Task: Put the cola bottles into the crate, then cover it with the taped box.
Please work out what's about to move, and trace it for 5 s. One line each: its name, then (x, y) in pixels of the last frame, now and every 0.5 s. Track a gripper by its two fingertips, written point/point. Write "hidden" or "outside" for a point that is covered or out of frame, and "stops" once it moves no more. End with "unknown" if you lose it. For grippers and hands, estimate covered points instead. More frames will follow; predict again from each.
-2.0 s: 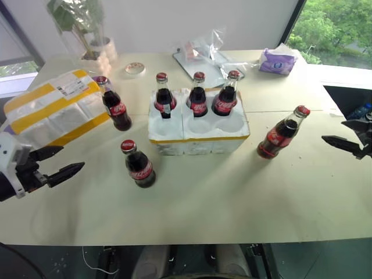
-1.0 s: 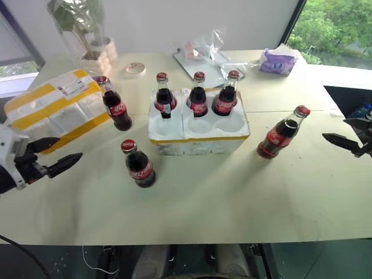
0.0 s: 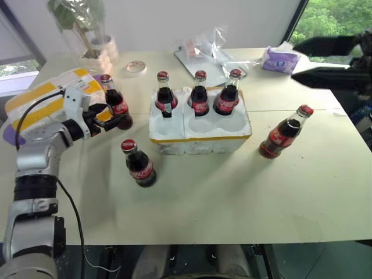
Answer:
glass cola bottle: (116, 106) (118, 105) (126, 95) (142, 78) (160, 63) (174, 70) (190, 81) (196, 90) (213, 113) (204, 114) (202, 114)
left gripper: (108, 105)/(126, 116) (116, 100)/(134, 110) (131, 92)/(146, 102) (149, 78)/(162, 89) (168, 65)/(180, 77) (180, 74)/(191, 87) (198, 83)/(207, 95) (203, 88)/(212, 102) (198, 92)/(204, 112) (144, 77)/(149, 101) (115, 144)/(115, 174)
right gripper: (292, 48)/(291, 76) (276, 60)/(278, 93) (275, 68)/(275, 99) (279, 73)/(276, 101) (287, 76)/(280, 103) (294, 80)/(285, 107) (299, 78)/(288, 104) (301, 81)/(289, 107) (296, 83)/(284, 109) (268, 88)/(263, 117) (247, 98)/(249, 129)

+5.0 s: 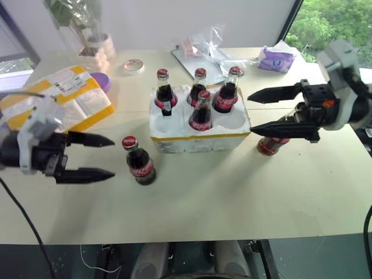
glass cola bottle: (139, 165) (139, 165) (143, 162) (130, 107) (158, 95) (167, 115) stops
glass cola bottle: (282, 134) (282, 134) (282, 134) (282, 134) (282, 134) (282, 134) (282, 134) (282, 134) (283, 133) (288, 120) (277, 84)
left gripper: (115, 144)/(115, 174) (130, 151)/(138, 180) (145, 152)/(153, 175) (135, 105)/(148, 123) (161, 91)/(171, 107) (167, 110)/(174, 134) (137, 96)/(142, 124) (147, 123)/(154, 152) (144, 123)/(153, 152) (145, 120)/(154, 150) (142, 119)/(152, 147)
right gripper: (247, 98)/(249, 129) (246, 95)/(250, 126) (251, 89)/(252, 119) (249, 94)/(249, 123) (252, 94)/(250, 123) (255, 98)/(248, 123) (300, 124)/(289, 149) (295, 142)/(274, 149) (292, 132)/(274, 136) (280, 116)/(265, 119) (268, 77)/(249, 86)

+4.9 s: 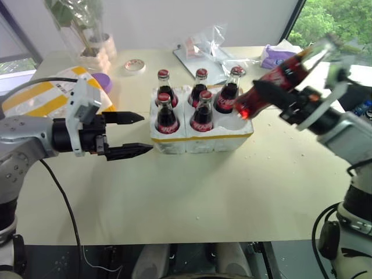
glass cola bottle: (281, 80) (257, 97) (234, 113) (234, 113) (234, 113) (234, 113) (234, 113) (234, 113) (234, 113) (234, 113) hidden
white foam box with yellow tape: (59, 108) (59, 108) (59, 108) (59, 108) (59, 108) (62, 103) (76, 75) (90, 48) (151, 27) (194, 52) (202, 89)
left gripper: (145, 118)/(154, 146) (133, 121)/(145, 148) (122, 124)/(137, 149) (38, 134)/(60, 143) (15, 123)/(26, 144) (18, 123)/(23, 133) (24, 92)/(29, 102) (30, 62)/(35, 71) (77, 27)/(79, 37) (116, 48)/(117, 60) (132, 75)/(130, 100)
right gripper: (271, 74)/(252, 81) (256, 90)/(238, 102) (241, 105)/(223, 123) (276, 76)/(267, 102) (277, 78)/(267, 101) (283, 78)/(271, 100) (293, 88)/(279, 108) (303, 99)/(287, 115) (304, 100)/(287, 114) stops

